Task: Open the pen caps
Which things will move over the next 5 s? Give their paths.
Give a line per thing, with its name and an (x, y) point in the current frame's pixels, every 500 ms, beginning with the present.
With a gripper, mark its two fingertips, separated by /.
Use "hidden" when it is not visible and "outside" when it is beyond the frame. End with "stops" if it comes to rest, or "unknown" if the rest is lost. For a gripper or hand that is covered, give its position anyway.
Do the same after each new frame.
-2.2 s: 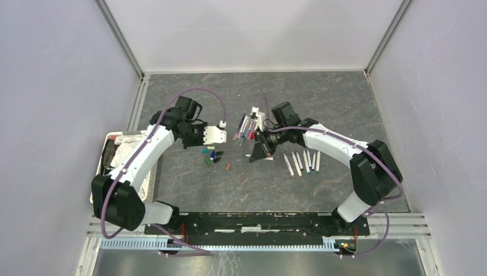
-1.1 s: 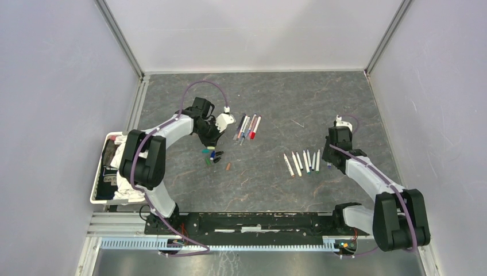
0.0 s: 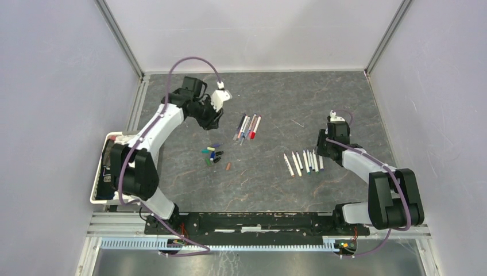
white marker with red ends: (256, 127) (256, 127) (256, 127) (255, 127) (253, 127) (253, 127) (256, 127) (263, 129) (267, 129) (264, 117) (251, 108)
red pen cap: (253, 136) (253, 136) (253, 136) (252, 135) (252, 135) (253, 135) (257, 135) (266, 138) (269, 138) (264, 129) (250, 122)
robot's left gripper: (214, 122)/(218, 127) (192, 94)/(208, 108) (180, 97)/(198, 109) (182, 103)/(199, 114) (185, 105)/(201, 117) (186, 108)/(201, 119) (187, 109)/(202, 120) (189, 111)/(203, 122) (191, 112)/(205, 124) (209, 116)/(220, 129) (228, 119)/(236, 131)
robot's right gripper: (316, 149)/(322, 150) (295, 123)/(306, 123) (259, 122)/(267, 121) (257, 124)/(264, 123) (257, 124)/(262, 124) (253, 119)/(259, 118) (255, 124)/(260, 124) (266, 128)/(266, 128) (268, 127)/(268, 127) (265, 116)/(265, 116) (251, 107)/(251, 107)

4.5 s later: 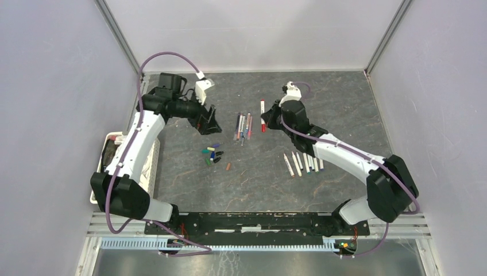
white marker with red ends: (263, 116) (250, 108) (250, 108) (252, 110) (253, 113) (246, 114) (244, 114) (243, 114) (241, 114) (237, 126) (236, 139)
red pen cap: (263, 128) (249, 122) (248, 123) (250, 126) (250, 127) (244, 128) (240, 127) (237, 127) (233, 125) hidden hidden
robot's left gripper: (211, 117)/(221, 130) (228, 119)/(236, 131) (231, 121)/(238, 133) (232, 125)/(239, 137) (232, 125)/(239, 137) (234, 127)/(240, 138) (237, 131)/(241, 137) (240, 133)/(241, 134) (235, 131)/(236, 132) (223, 135)/(224, 137) (223, 147)/(223, 150)
robot's right gripper: (263, 115)/(263, 115) (252, 107)/(252, 107) (251, 107)/(251, 107) (253, 111)/(253, 111) (254, 113)/(254, 113) (247, 113)/(247, 113) (241, 113)/(241, 113) (241, 114)/(241, 114) (245, 115)/(247, 115) (248, 116)/(257, 115) (246, 134)/(253, 131)

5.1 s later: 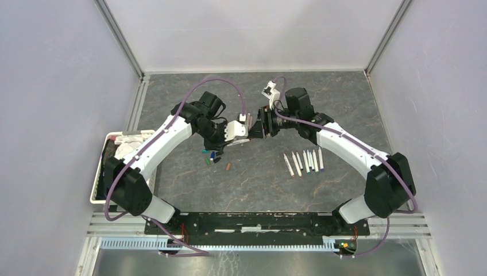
white marker with red ends: (236, 142) (239, 148) (241, 151) (243, 154) (245, 157) (247, 158) (249, 157) (266, 155) (293, 151) (304, 155) (304, 159)
robot's left gripper: (222, 148)/(223, 150) (223, 152)/(222, 154) (225, 154)/(224, 156) (225, 154)/(224, 156) (230, 156)/(229, 162) (232, 158)/(232, 160) (232, 158)/(232, 160) (208, 144)/(208, 146) (217, 148)/(218, 150) (222, 147)/(223, 150) (219, 132)/(226, 147)
robot's right gripper: (246, 136)/(252, 133) (243, 141)/(248, 139) (236, 150)/(239, 148) (235, 154)/(235, 154) (239, 157)/(239, 157) (240, 158)/(240, 158) (243, 159)/(243, 158) (260, 160)/(260, 159) (289, 145)/(290, 144) (298, 152)/(299, 152) (300, 151)/(301, 151)

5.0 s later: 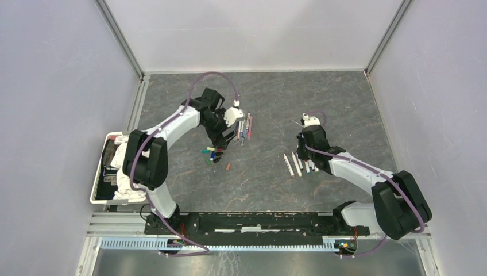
pink highlighter pen: (250, 127) (250, 127) (250, 127) (250, 127) (250, 127) (250, 127) (254, 127) (257, 127) (257, 128) (245, 128) (235, 131)
translucent pink pen cap: (249, 136) (249, 136) (249, 136) (249, 136) (249, 136) (250, 136) (254, 137) (258, 137) (258, 140) (245, 140) (234, 142)
robot's left gripper: (219, 132)/(226, 148) (192, 87)/(209, 102) (193, 93)/(210, 107) (194, 108)/(210, 119) (195, 115)/(211, 126) (195, 116)/(211, 127) (196, 117)/(211, 128) (198, 118)/(213, 129) (211, 123)/(222, 135) (222, 131)/(230, 144) (230, 134)/(235, 146)
robot's right gripper: (299, 151)/(301, 151) (300, 153)/(303, 152) (297, 144)/(304, 143) (257, 123)/(265, 121) (248, 125)/(254, 123) (251, 125)/(254, 124) (254, 125)/(256, 124) (268, 129)/(268, 129) (258, 125)/(258, 125) (246, 124)/(246, 124) (234, 126)/(234, 126)

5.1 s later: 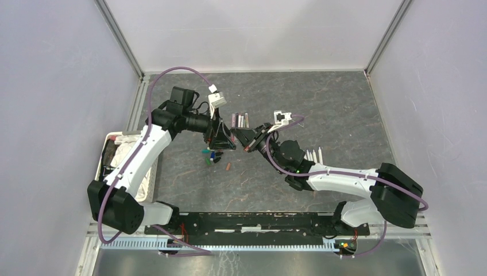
pink highlighter pen: (233, 132) (233, 136) (232, 139) (232, 142) hidden hidden hidden hidden hidden hidden hidden
robot's left gripper: (232, 135)/(236, 147) (234, 143)/(234, 143) (223, 144)/(223, 144) (222, 155)/(222, 155) (221, 157)/(221, 157) (223, 161)/(223, 161) (226, 161)/(225, 166) (225, 165)/(225, 167) (225, 164)/(224, 167) (231, 157)/(231, 159) (236, 147)/(235, 150)
robot's right gripper: (233, 128)/(233, 128) (235, 127)/(235, 127) (248, 110)/(257, 109) (236, 141)/(243, 140) (231, 159)/(235, 158) (232, 164)/(232, 164) (235, 168)/(235, 168) (232, 166)/(234, 165) (231, 169)/(231, 169) (241, 163)/(241, 163) (249, 156)/(249, 156)

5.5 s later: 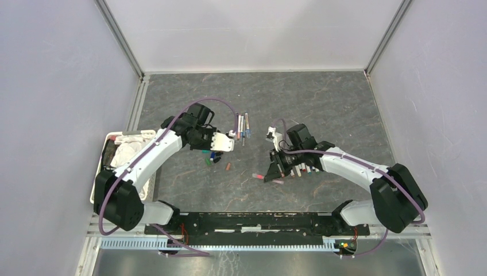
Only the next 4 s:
pink highlighter pen: (268, 179) (252, 170) (244, 165) hidden hidden (266, 180) (263, 174) (264, 163) (286, 159)
small orange pen cap: (228, 166) hidden (228, 166) (228, 166) (228, 166) (228, 166) (232, 168) (243, 169) (256, 165)
robot's left gripper: (206, 140)/(205, 146) (232, 155)/(229, 171) (232, 165)/(232, 166) (229, 163)/(229, 164) (229, 163)/(228, 164) (215, 147)/(215, 147) (209, 144)/(209, 149) (223, 156)/(222, 160) (214, 146)/(216, 153)
robot's right gripper: (265, 180)/(265, 180) (245, 167)/(245, 167) (236, 166)/(236, 166) (235, 168)/(237, 166) (235, 168)/(235, 168) (245, 164)/(245, 164) (259, 181)/(259, 181) (260, 162)/(260, 162) (289, 156)/(289, 156)

